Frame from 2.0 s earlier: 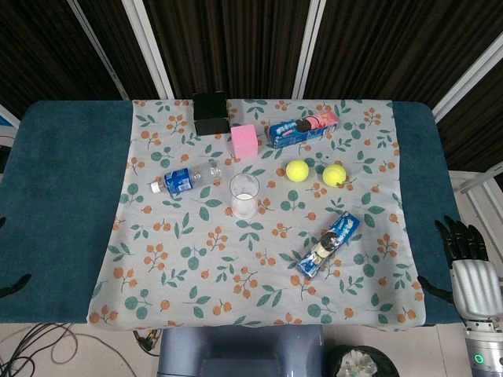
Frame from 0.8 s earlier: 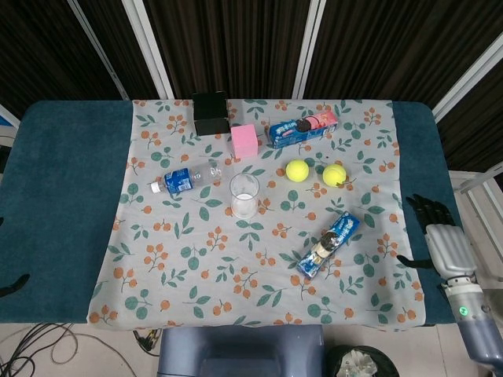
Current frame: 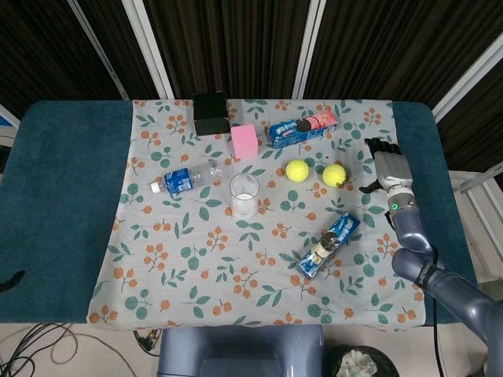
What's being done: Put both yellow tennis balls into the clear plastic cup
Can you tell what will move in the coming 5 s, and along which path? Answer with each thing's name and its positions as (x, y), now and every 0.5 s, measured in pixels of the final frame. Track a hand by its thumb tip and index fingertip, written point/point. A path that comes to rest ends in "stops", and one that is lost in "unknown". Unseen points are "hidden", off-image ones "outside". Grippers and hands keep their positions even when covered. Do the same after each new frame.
yellow tennis ball: (334, 175) (334, 175) (334, 171) (330, 172) (334, 163) (339, 143) (288, 146) (256, 163) (244, 185) stops
right robot hand: (361, 188)/(365, 140) (338, 192)/(340, 152) (336, 183)/(336, 159) (332, 183)/(332, 159) (336, 174)/(336, 149) (342, 156)/(342, 129) (294, 160)/(289, 130) (263, 177)/(256, 147) (251, 196)/(241, 167) stops

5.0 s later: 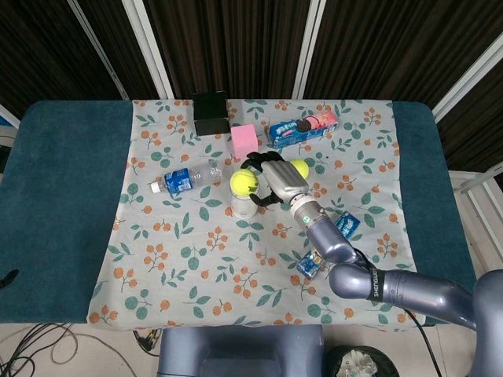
yellow tennis ball: (244, 183) (244, 202) stops
yellow tennis ball: (297, 170) (297, 170) hidden (297, 170) (297, 170) (297, 170) (297, 170) (297, 169) (296, 169) (300, 157) (294, 143)
left robot hand: (17, 271)/(0, 215) (16, 270)/(0, 214) (17, 270)/(0, 215) (22, 270)/(0, 214) (22, 265)/(0, 209) (18, 263)/(0, 208) stops
right robot hand: (251, 196)/(241, 167) (251, 206)/(242, 160) (277, 198)/(271, 141) (338, 204)/(335, 146) (329, 194)/(326, 143) (306, 191)/(302, 145) (298, 187)/(295, 153) (301, 179)/(297, 156) (299, 178)/(296, 156) (303, 168)/(300, 144) (298, 155)/(294, 129)

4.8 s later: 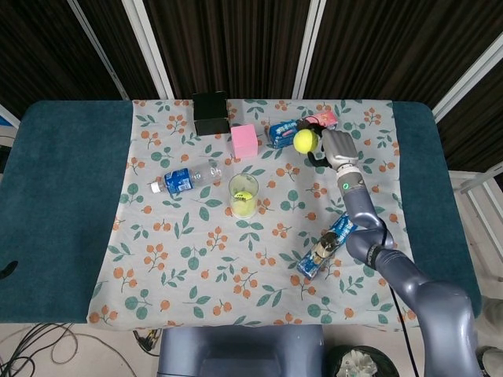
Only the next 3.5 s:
yellow tennis ball: (306, 141) (277, 145) (254, 158) (245, 176) (246, 185) (244, 191) stops
right robot hand: (309, 153)/(305, 128) (283, 159)/(276, 130) (261, 171)/(253, 142) (253, 188)/(243, 160) (257, 196)/(246, 161) (262, 198)/(253, 151) (314, 208)/(310, 156) (382, 225)/(383, 170)

